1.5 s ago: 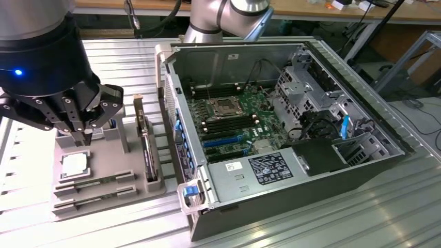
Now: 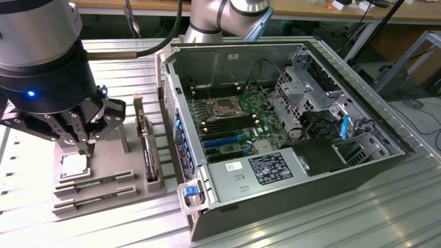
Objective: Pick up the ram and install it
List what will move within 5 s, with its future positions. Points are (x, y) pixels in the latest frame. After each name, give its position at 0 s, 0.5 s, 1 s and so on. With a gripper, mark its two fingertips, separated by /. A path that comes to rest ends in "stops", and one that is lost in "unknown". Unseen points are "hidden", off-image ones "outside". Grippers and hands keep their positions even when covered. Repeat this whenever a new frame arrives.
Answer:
black two-finger gripper: (83, 156)/(92, 154) (84, 161)/(96, 159) (84, 164)/(99, 162) (83, 166)/(101, 163) (84, 167)/(101, 164) (84, 167)/(101, 164) (84, 167)/(101, 165) (84, 168)/(101, 165) (85, 170)/(101, 165) (86, 172)/(102, 165) (87, 173)/(102, 165)

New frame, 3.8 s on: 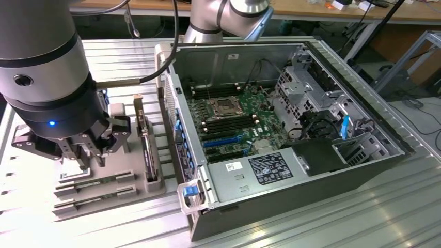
black two-finger gripper: (85, 169)/(101, 165) (86, 171)/(102, 165) (86, 173)/(102, 165) (87, 174)/(102, 165) (88, 176)/(103, 165) (89, 177)/(103, 165) (90, 178)/(102, 164) stops

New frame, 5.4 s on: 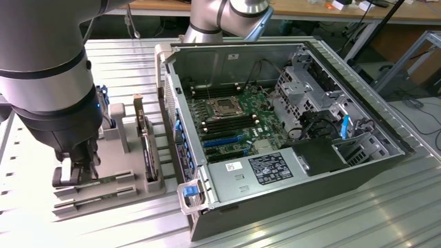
black two-finger gripper: (92, 179)/(94, 163) (93, 184)/(94, 168) (93, 189)/(94, 174) (94, 191)/(95, 176) (94, 193)/(95, 178) (95, 195)/(96, 180) (96, 198)/(96, 183) (96, 200)/(96, 185) (97, 202)/(97, 187) (98, 202)/(97, 190) (97, 201)/(97, 192)

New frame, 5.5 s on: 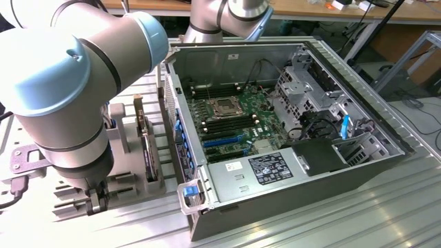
green RAM stick: (94, 199) (93, 197) (91, 193) (85, 186) (78, 176) (70, 165) (62, 154) (56, 144) (74, 139) (104, 135) (133, 131)
black two-finger gripper: (97, 199)/(96, 195) (96, 197)/(95, 193) (93, 192)/(93, 189) (89, 185)/(88, 181) (83, 175)/(83, 171) (77, 163)/(77, 159) (71, 152)/(71, 147) (67, 142)/(67, 137) (84, 137)/(84, 132) (114, 133)/(113, 128) (144, 130)/(142, 125)

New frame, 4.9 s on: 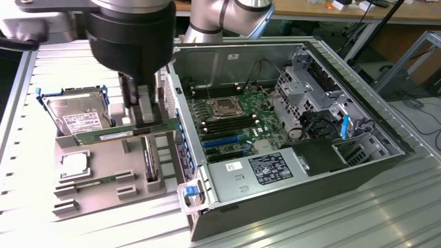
green RAM stick: (128, 132) (150, 128) (172, 125) (194, 121) (212, 118) (229, 114) (247, 110) (265, 106) (267, 100) (265, 93) (258, 83)
black two-finger gripper: (139, 130)/(138, 125) (161, 127)/(160, 122) (183, 123)/(181, 119) (205, 120)/(203, 116) (222, 116)/(220, 112) (239, 113)/(237, 109) (256, 110)/(254, 106) (274, 105)/(271, 102) (275, 100)/(273, 96) (274, 93)/(272, 89) (267, 83)/(265, 79)

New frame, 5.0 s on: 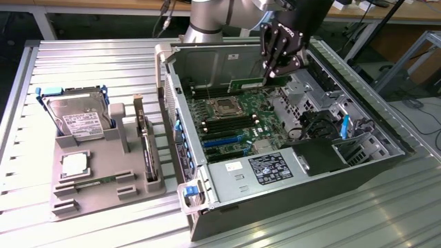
green RAM stick: (258, 83) (253, 74) (252, 72) (251, 71) (251, 71) (250, 74) (249, 77) (248, 80) (247, 88) (245, 94) (243, 97)
black two-finger gripper: (267, 83)/(265, 79) (260, 72)/(259, 69) (259, 70)/(258, 67) (259, 70)/(257, 67) (258, 70)/(257, 66) (257, 73)/(256, 69) (256, 75)/(255, 72) (255, 79)/(253, 75) (253, 87)/(252, 84) (251, 93)/(250, 89) (249, 96)/(248, 93)

